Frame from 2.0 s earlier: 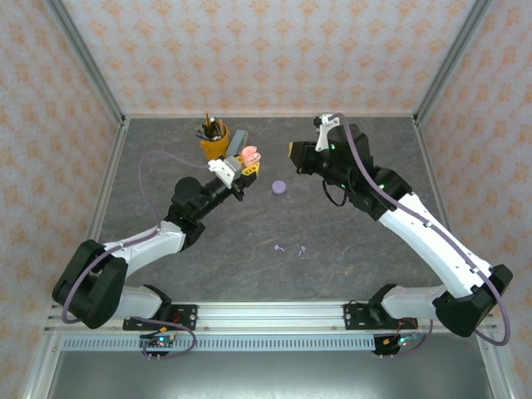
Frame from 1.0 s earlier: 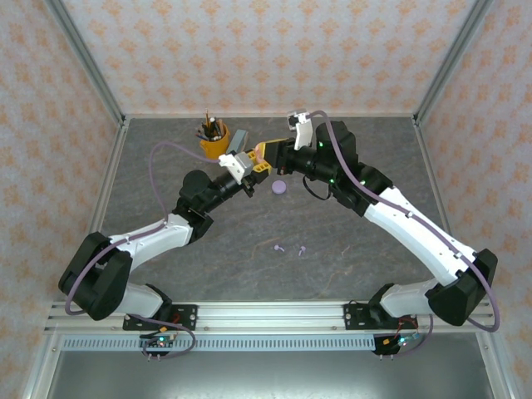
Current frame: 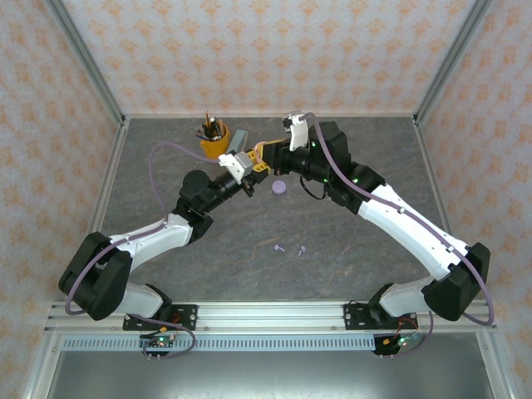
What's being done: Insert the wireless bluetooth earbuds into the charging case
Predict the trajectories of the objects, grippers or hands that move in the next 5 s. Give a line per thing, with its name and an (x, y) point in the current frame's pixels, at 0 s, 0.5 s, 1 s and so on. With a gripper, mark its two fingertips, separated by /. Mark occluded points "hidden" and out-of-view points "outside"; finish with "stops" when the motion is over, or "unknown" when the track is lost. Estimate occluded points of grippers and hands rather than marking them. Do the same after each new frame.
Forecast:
robot's right gripper: (262, 147)/(265, 146) (261, 152)/(264, 150) (258, 155)/(264, 153) (260, 154)/(265, 152) (263, 152)/(266, 151) (266, 151)/(268, 151) (265, 154)/(268, 153) (269, 154)/(276, 152) (272, 150)/(279, 149) (268, 119)/(276, 118) (264, 139)/(269, 139)

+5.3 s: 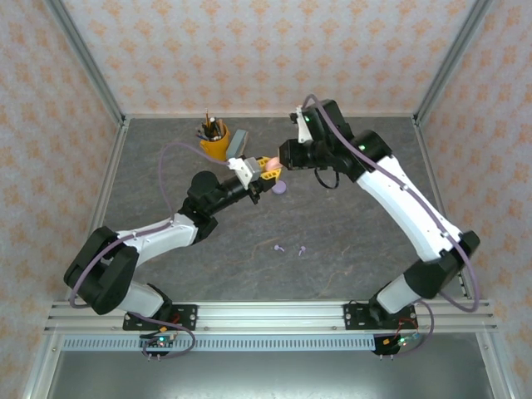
pink charging case: (273, 165) (257, 159) (246, 182) (246, 187) stops
purple charging case: (278, 187) (278, 187) (278, 187) (278, 187) (278, 187) (278, 187) (281, 192) (289, 203) (294, 209) stops
robot's left gripper: (276, 163)/(279, 168) (261, 158)/(265, 160) (247, 186)/(250, 185) (244, 193)/(250, 189) (228, 198)/(248, 187) (205, 183)/(229, 171) (199, 180)/(223, 167) (202, 174)/(226, 160) (200, 171)/(225, 157) (206, 175)/(230, 162) (214, 176)/(238, 164)
robot's right gripper: (282, 155)/(287, 155) (311, 165)/(317, 167) (296, 180)/(306, 183) (276, 177)/(293, 185) (273, 173)/(288, 184) (270, 180)/(285, 191) (273, 186)/(284, 191) (284, 205)/(297, 204) (288, 206)/(307, 209) (286, 196)/(304, 203) (289, 205)/(307, 210)

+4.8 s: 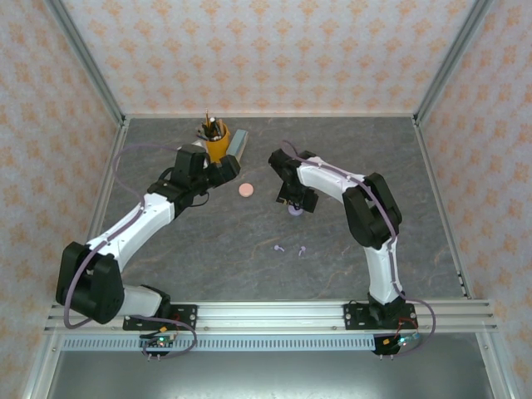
purple charging case: (295, 209) (295, 209) (295, 208) (293, 207) (289, 198) (285, 189) (275, 182) (275, 167) (274, 152) hidden hidden
robot's left gripper: (210, 177)/(234, 165) (219, 176)/(243, 165) (226, 184)/(249, 175) (234, 200)/(255, 194) (245, 196)/(263, 193) (256, 194)/(272, 193) (268, 191)/(282, 190) (273, 190)/(284, 188) (249, 152)/(267, 149) (228, 159)/(248, 153) (230, 164)/(249, 157)
robot's right gripper: (288, 203)/(307, 209) (289, 206)/(306, 211) (290, 207)/(302, 210) (290, 204)/(301, 209) (287, 188)/(295, 195) (283, 182)/(290, 190) (282, 182)/(289, 190) (285, 183)/(291, 190) (281, 152)/(297, 163) (273, 149)/(291, 154) (274, 145)/(294, 148)

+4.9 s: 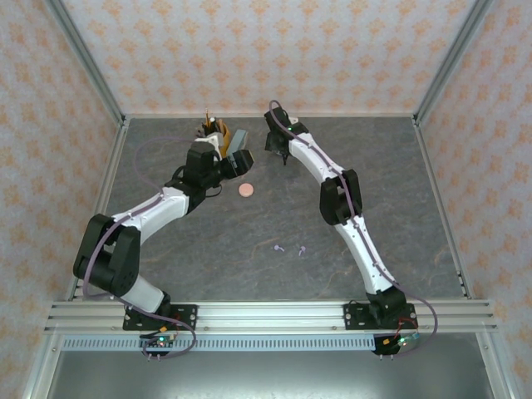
purple charging case: hidden hidden (284, 167) (287, 199) (289, 211) hidden hidden (278, 207) stops
robot's left gripper: (229, 163)/(249, 156) (232, 167)/(251, 160) (232, 166)/(252, 159) (240, 168)/(260, 162) (232, 166)/(256, 161) (228, 169)/(253, 164) (228, 169)/(253, 164) (221, 166)/(246, 161) stops
robot's right gripper: (274, 145)/(294, 149) (277, 146)/(291, 148) (286, 164)/(296, 167) (283, 202)/(300, 208) (285, 204)/(305, 208) (285, 214)/(305, 215) (267, 211)/(285, 214) (265, 195)/(287, 194) (268, 200)/(289, 201) (268, 204)/(288, 205) (269, 208)/(287, 208)

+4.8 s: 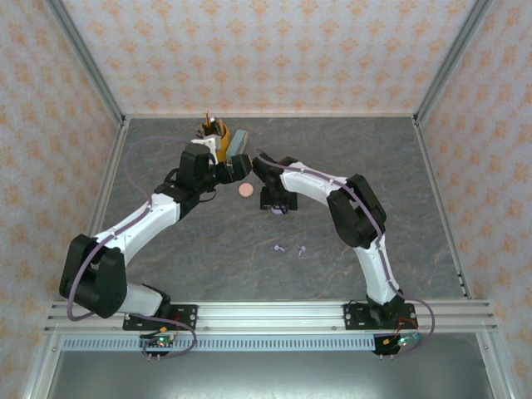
purple charging case: (278, 207) (278, 207) (278, 207) (278, 207) (285, 205) (285, 199) (286, 193) (283, 189) (279, 187) stops
robot's left gripper: (223, 166)/(247, 160) (224, 165)/(248, 159) (225, 166)/(249, 160) (228, 174)/(251, 168) (228, 185)/(250, 180) (239, 191)/(260, 188) (252, 198)/(272, 195) (263, 194)/(280, 192) (267, 191)/(281, 188) (271, 189)/(282, 187) (272, 184)/(281, 182)
robot's right gripper: (269, 208)/(288, 208) (269, 207)/(287, 206) (270, 208)/(286, 207) (272, 206)/(286, 206) (280, 204)/(293, 205) (286, 195)/(299, 199) (283, 186)/(295, 193) (280, 184)/(291, 192) (275, 180)/(285, 189) (273, 178)/(282, 187) (273, 177)/(282, 186)

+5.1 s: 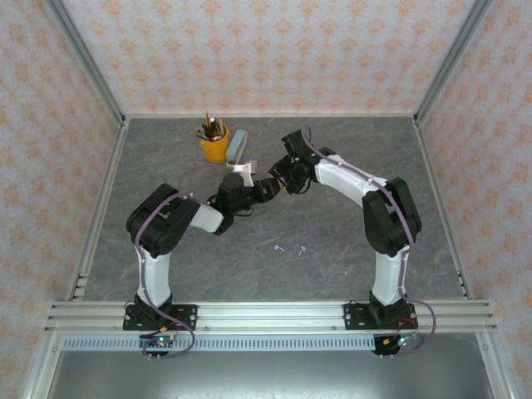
robot's left gripper: (273, 184)/(280, 182) (276, 182)/(279, 181) (276, 182)/(279, 182) (276, 185)/(278, 186) (275, 189)/(277, 190) (273, 186)/(276, 188) (275, 183)/(277, 185) (277, 183)/(280, 184) (277, 185)/(280, 186) (273, 191)/(278, 193) (271, 186)/(274, 190)
robot's right gripper: (273, 176)/(282, 186) (272, 173)/(284, 185) (302, 156)/(317, 169) (289, 176)/(303, 181) (279, 183)/(291, 187) (286, 183)/(297, 188) (292, 182)/(303, 186) (284, 188)/(294, 191) (296, 182)/(306, 187) (319, 187)/(332, 195) (334, 190)/(348, 200)

